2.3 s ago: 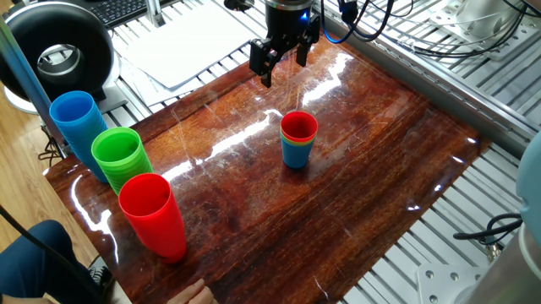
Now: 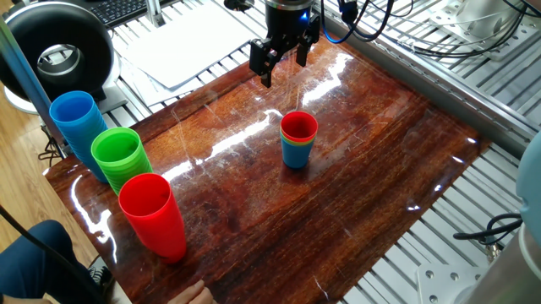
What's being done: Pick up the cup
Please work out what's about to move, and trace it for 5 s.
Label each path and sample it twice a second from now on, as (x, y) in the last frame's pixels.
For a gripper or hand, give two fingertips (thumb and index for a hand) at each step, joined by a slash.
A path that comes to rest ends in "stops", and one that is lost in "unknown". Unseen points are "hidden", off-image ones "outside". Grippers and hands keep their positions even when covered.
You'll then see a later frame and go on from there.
gripper: (268, 84)/(300, 66) (287, 84)/(287, 83) (294, 91)/(294, 91) (287, 81)/(289, 79) (287, 80)/(297, 72) (295, 93)/(298, 90) (292, 102)/(298, 97) (295, 111)/(314, 88) (299, 111)/(317, 87) (296, 111)/(313, 88) (291, 118)/(309, 95)

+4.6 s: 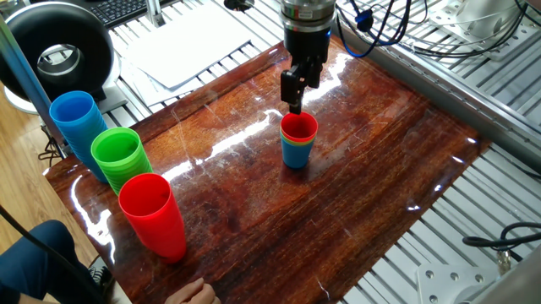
gripper: (295, 112)/(313, 89) (291, 119)/(308, 96) (288, 127)/(305, 104) (286, 133)/(303, 110) (286, 135)/(303, 112) (287, 135)/(303, 114) (293, 131)/(302, 119) (291, 129)/(304, 114) (287, 130)/(302, 112) (283, 131)/(301, 109) (280, 132)/(298, 110)

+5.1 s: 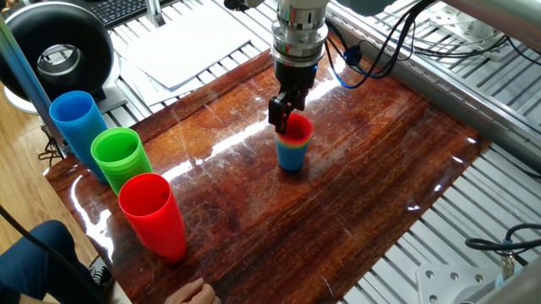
gripper: (281, 131)/(298, 110) (287, 122)/(300, 105) (292, 122)/(302, 108) (295, 124)/(304, 112) (298, 124)/(306, 114) (299, 124)/(305, 116) (301, 123)/(304, 118) (302, 122)/(304, 120) stops

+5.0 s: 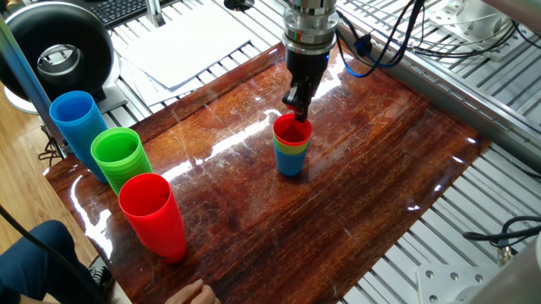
red plastic cup: (292, 138) (292, 136) (293, 135) (294, 132) (294, 130) (296, 125) (294, 124) (295, 124) (294, 125) (295, 124) (298, 121)
green plastic cup: (291, 143) (291, 141) (292, 140) (293, 138) (294, 136) (295, 131) (293, 131) (294, 134) (292, 149) stops
human hand: (200, 281)/(207, 286) (200, 281)/(207, 286) (200, 281)/(207, 286) (200, 281)/(207, 286) (207, 257)/(218, 259) (241, 159)/(263, 144) (257, 146)/(279, 128) (260, 143)/(279, 128) (276, 130)/(320, 125) (237, 210)/(262, 204) (194, 283)/(211, 275)
gripper: (299, 119)/(300, 119) (300, 117)/(300, 117) (299, 117)/(300, 117) (301, 115)/(302, 114) (301, 111)/(302, 111) (303, 105)/(303, 105) (302, 104)/(302, 104) (302, 105)/(302, 104) (302, 105)/(302, 104) (302, 104)/(302, 104) (307, 98)/(307, 98)

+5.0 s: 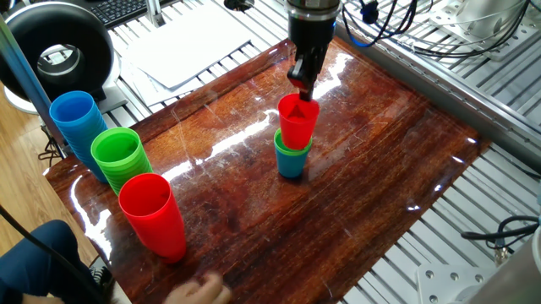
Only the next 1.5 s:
red plastic cup: (298, 121) (303, 111) (295, 100) (292, 94)
gripper: (306, 99)/(306, 99) (311, 89)/(311, 89) (306, 79)/(306, 78) (300, 72)/(301, 71)

